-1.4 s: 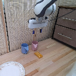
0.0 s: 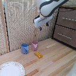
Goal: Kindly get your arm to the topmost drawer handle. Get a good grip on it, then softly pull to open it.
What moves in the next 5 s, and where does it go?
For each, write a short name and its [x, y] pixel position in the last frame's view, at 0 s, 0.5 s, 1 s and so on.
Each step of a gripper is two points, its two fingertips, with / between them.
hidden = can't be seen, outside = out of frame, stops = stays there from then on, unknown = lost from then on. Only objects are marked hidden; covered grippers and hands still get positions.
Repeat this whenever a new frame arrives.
gripper: [47, 26]/[41, 29] [48, 24]/[43, 28] [50, 21]/[45, 26] [52, 19]/[48, 25] [55, 19]/[52, 25] [58, 17]/[55, 24] [65, 14]/[61, 22] [69, 15]/[66, 22] [72, 15]/[68, 22] [72, 17]/[69, 22] [69, 19]/[69, 20]

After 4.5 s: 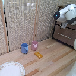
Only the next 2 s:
brown fabric drawer: [68, 18] [67, 19] [65, 21] [64, 22] [64, 22]
gripper: [72, 17]/[69, 22] [69, 19]/[69, 20] [64, 21]/[64, 22] [62, 22]/[62, 23] [63, 20]/[62, 24]

